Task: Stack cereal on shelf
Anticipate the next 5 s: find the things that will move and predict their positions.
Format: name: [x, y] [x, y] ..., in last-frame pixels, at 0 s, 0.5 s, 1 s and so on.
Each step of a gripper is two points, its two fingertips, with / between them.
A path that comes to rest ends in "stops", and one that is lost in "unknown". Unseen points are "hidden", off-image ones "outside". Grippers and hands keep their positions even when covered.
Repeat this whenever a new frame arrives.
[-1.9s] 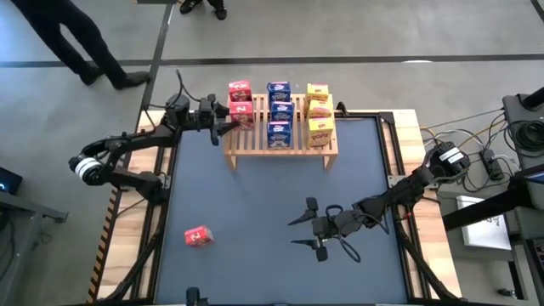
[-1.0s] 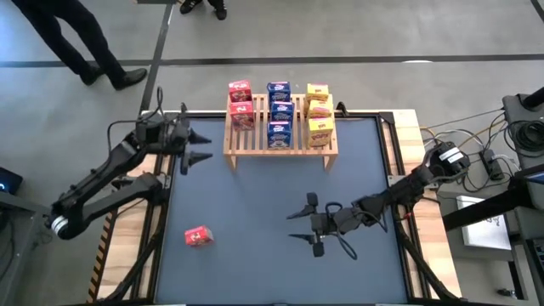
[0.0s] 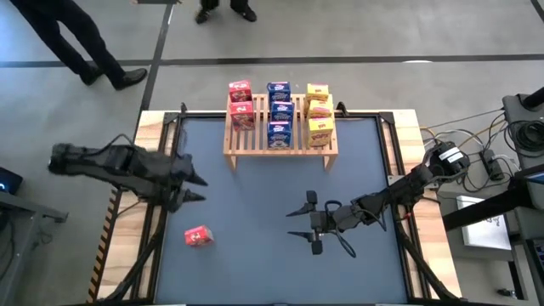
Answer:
red cereal box: [199, 236] [199, 236] [199, 236] [199, 236] [200, 236] [204, 235] [228, 188] [239, 155] [241, 138] stops
robot's left gripper: [208, 185]/[206, 197] [196, 214]/[197, 228] [195, 222]/[199, 240] [192, 223]/[196, 242] [193, 228]/[195, 242] [197, 228]/[198, 236] [219, 192]/[219, 200] [226, 145]/[227, 153] [228, 132]/[228, 140] stops

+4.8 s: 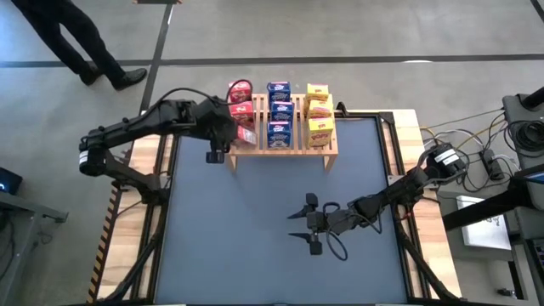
robot's left gripper: [232, 131]/[232, 139] [229, 127]/[230, 137] [233, 126]/[233, 138] [237, 122]/[237, 131] [243, 128]/[242, 136] [241, 126]/[241, 134] [241, 124]/[241, 134] [240, 124]/[241, 135] [240, 122]/[241, 134] [238, 112]/[240, 128] [213, 108]/[217, 124]

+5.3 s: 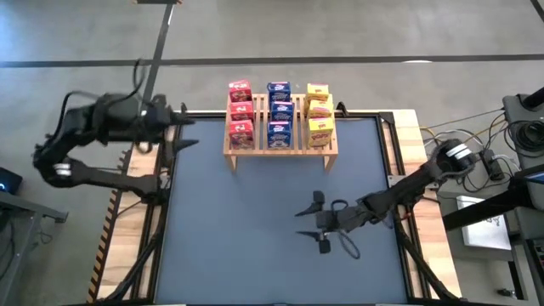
robot's left gripper: [197, 122]/[200, 138] [205, 158]/[203, 173] [214, 167]/[213, 180] stops
robot's right gripper: [293, 232]/[292, 218] [333, 205]/[331, 192] [337, 203]/[335, 190] [333, 204]/[332, 192] [333, 205]/[332, 192] [333, 205]/[332, 192] [333, 205]/[332, 192] [333, 205]/[332, 192] [333, 205]/[332, 192] [333, 205]/[332, 192] [335, 209]/[334, 197]

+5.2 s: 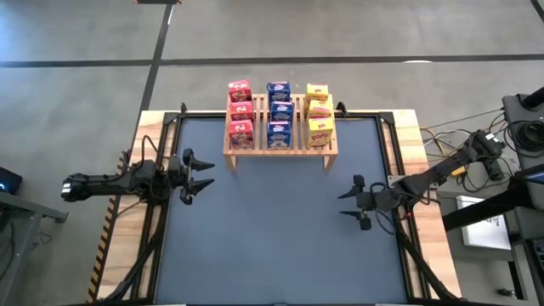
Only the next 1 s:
robot's right gripper: [339, 212]/[337, 200] [344, 206]/[342, 194] [348, 202]/[345, 190]

